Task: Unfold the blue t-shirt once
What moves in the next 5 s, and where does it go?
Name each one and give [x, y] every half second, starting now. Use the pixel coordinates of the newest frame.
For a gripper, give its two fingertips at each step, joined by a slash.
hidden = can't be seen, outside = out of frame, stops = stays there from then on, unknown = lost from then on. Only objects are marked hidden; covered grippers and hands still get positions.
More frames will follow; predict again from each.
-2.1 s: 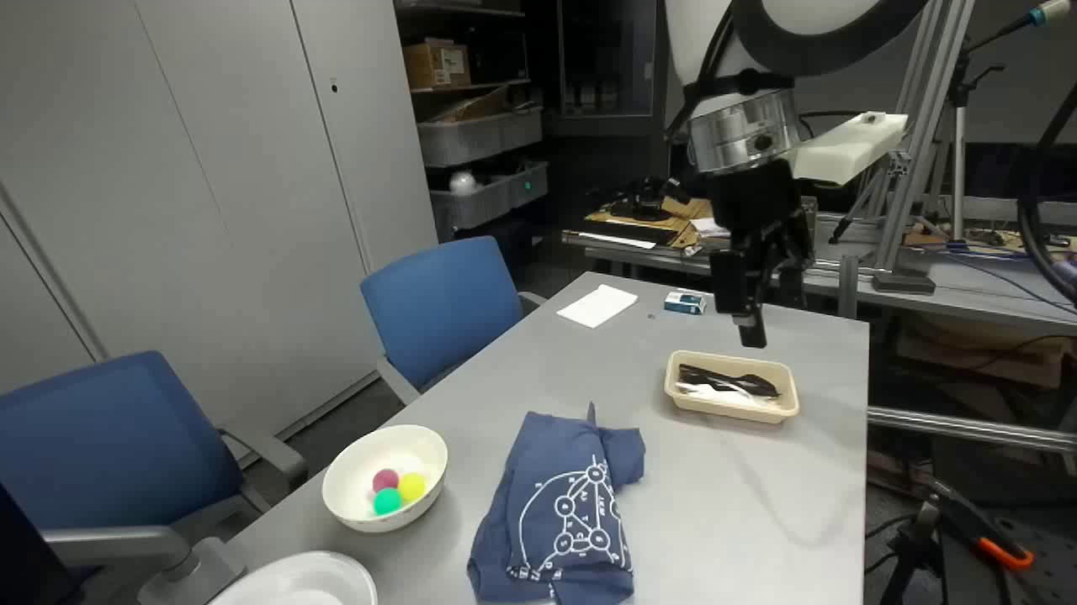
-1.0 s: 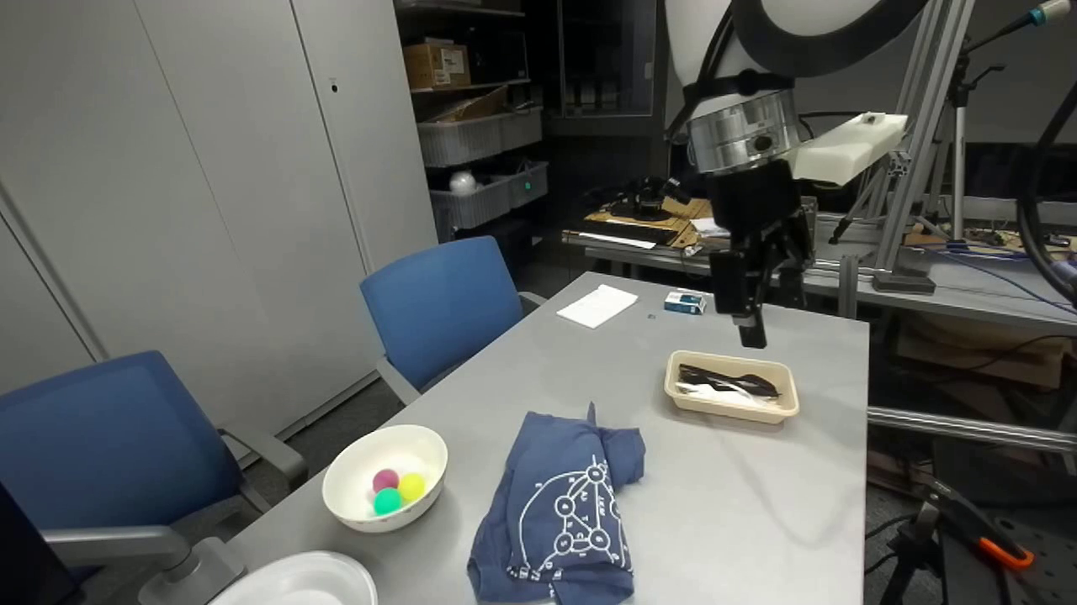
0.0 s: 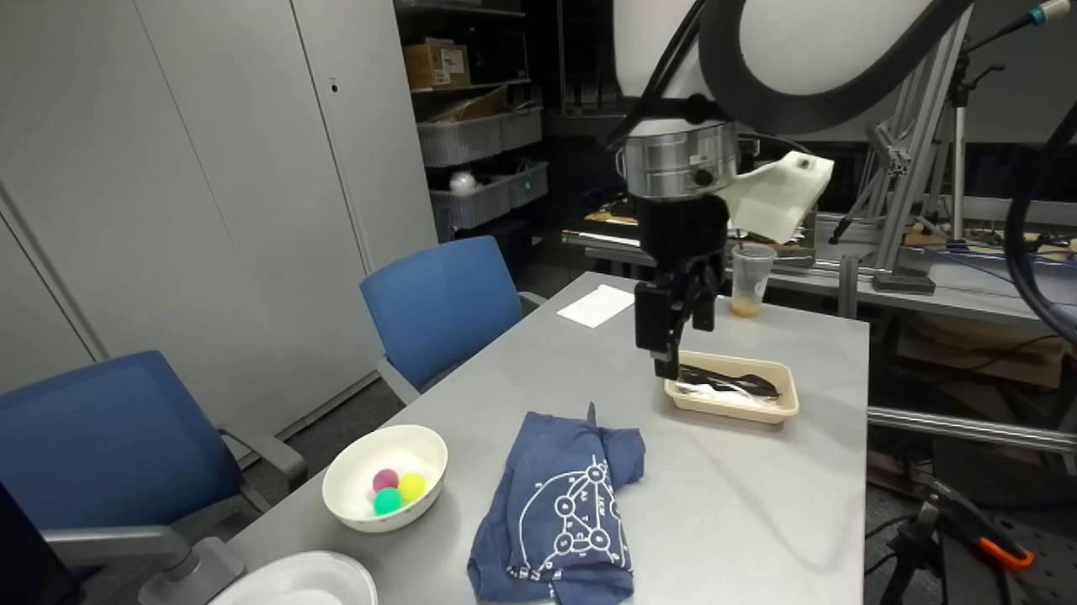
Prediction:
gripper: [703, 327]/[670, 371] [659, 347]/[632, 398] [645, 355]/[625, 410] [571, 385]/[547, 439] [531, 439]/[490, 490] [537, 474]/[490, 525] [540, 472]/[492, 518] [549, 490]/[502, 536] [537, 512]/[509, 541] [511, 516]/[510, 516] [528, 513]/[510, 531]

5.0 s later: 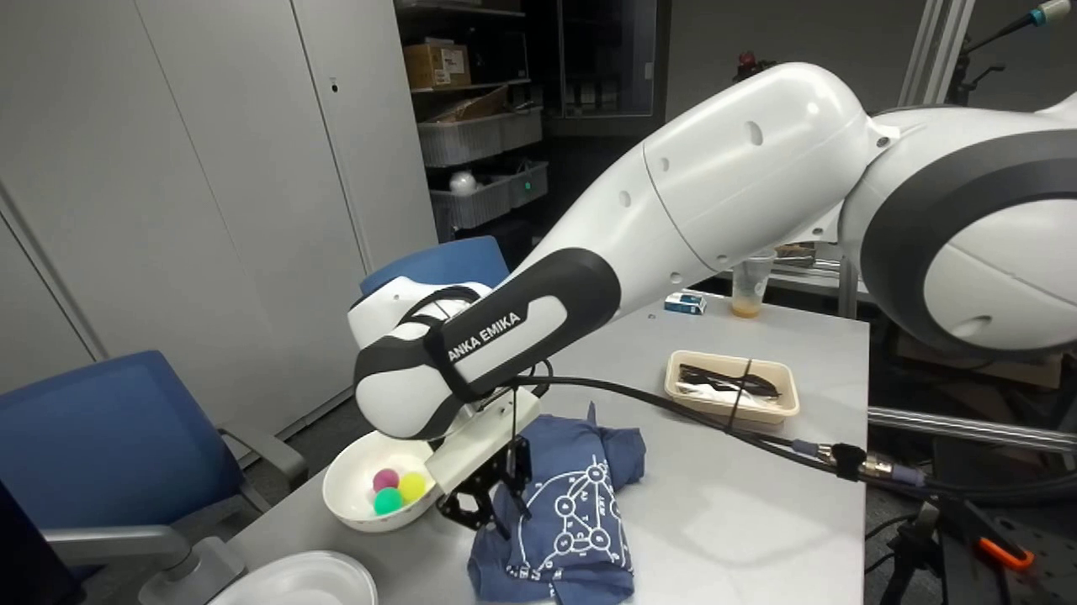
blue t-shirt: [557, 509] [557, 509] [557, 509] [557, 509] [559, 509] [560, 509] [573, 507] [589, 504] [608, 501] [630, 499] [633, 499]
gripper: [528, 513]/[510, 531] [540, 502]/[496, 547] [536, 517]/[509, 545] [528, 529]/[526, 531] [536, 516]/[533, 519] [532, 489]/[529, 492] [565, 518]/[562, 520] [638, 505]/[634, 506] [731, 476]/[728, 477] [753, 456]/[729, 462] [737, 442]/[691, 469]

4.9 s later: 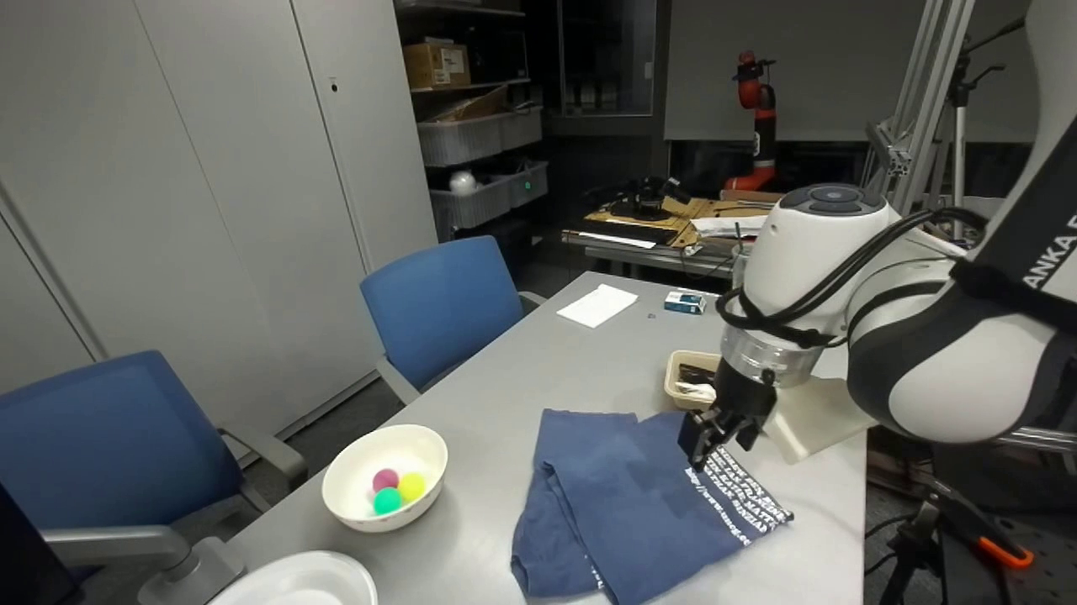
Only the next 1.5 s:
gripper: [740, 446]/[697, 466] [746, 445]/[714, 491] [756, 342]/[742, 398] [763, 293]/[751, 348]

